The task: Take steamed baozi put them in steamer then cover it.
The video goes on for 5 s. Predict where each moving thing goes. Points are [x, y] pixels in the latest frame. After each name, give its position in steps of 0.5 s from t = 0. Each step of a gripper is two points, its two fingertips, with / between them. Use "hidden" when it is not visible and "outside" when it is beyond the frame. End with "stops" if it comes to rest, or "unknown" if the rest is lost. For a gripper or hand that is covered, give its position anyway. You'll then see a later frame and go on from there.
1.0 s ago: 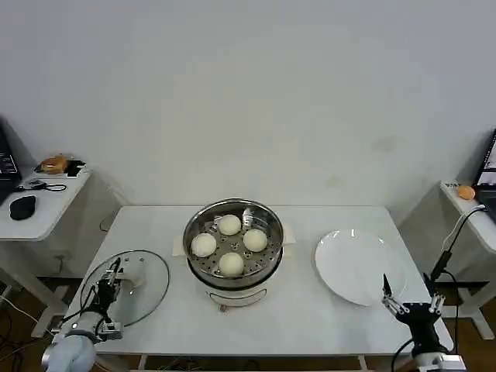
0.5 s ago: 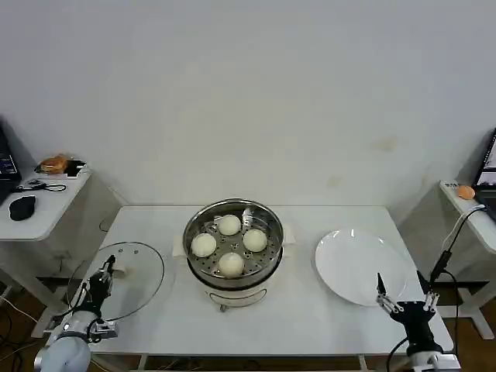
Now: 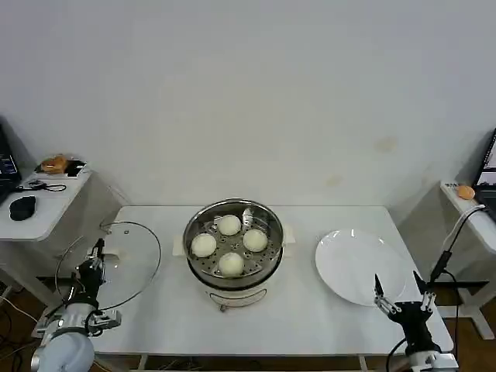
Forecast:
glass lid with white handle: [109, 266] [131, 255] [154, 243] [185, 234] [213, 229] [225, 231] [231, 236] [233, 238] stops
robot's left gripper: [108, 243]/[108, 243] [110, 222]/[110, 222] [144, 213]/[144, 213] [183, 209]/[183, 209] [211, 200]/[211, 200] [226, 206]/[226, 206] [231, 210]/[231, 210] [234, 213]/[234, 213] [237, 213]/[237, 213] [237, 203]/[239, 223] [231, 205]/[234, 225]
robot's right gripper: [380, 271]/[413, 269] [374, 273]/[407, 270] [367, 277]/[399, 273] [355, 280]/[385, 276] [353, 281]/[383, 276] [351, 282]/[381, 277] [349, 282]/[378, 277] [348, 282]/[377, 278] [348, 283]/[377, 278] [345, 283]/[374, 278] [343, 283]/[371, 278]

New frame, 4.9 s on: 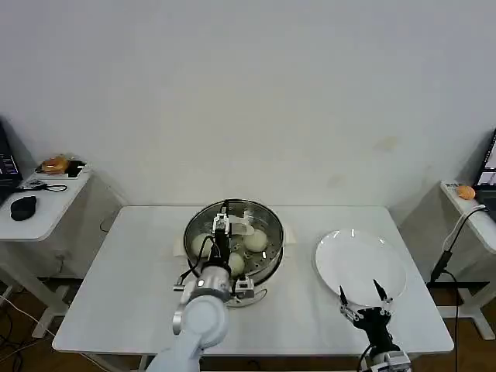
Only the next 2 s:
robot's left gripper: [232, 204]/[235, 224] [224, 209]/[230, 230] [185, 224]/[210, 242] [122, 275]/[156, 277] [105, 307]/[139, 304]
robot's right gripper: [343, 283]/[372, 278] [343, 284]/[371, 278] [336, 286]/[364, 280] [331, 294]/[359, 287] [323, 300]/[350, 293]

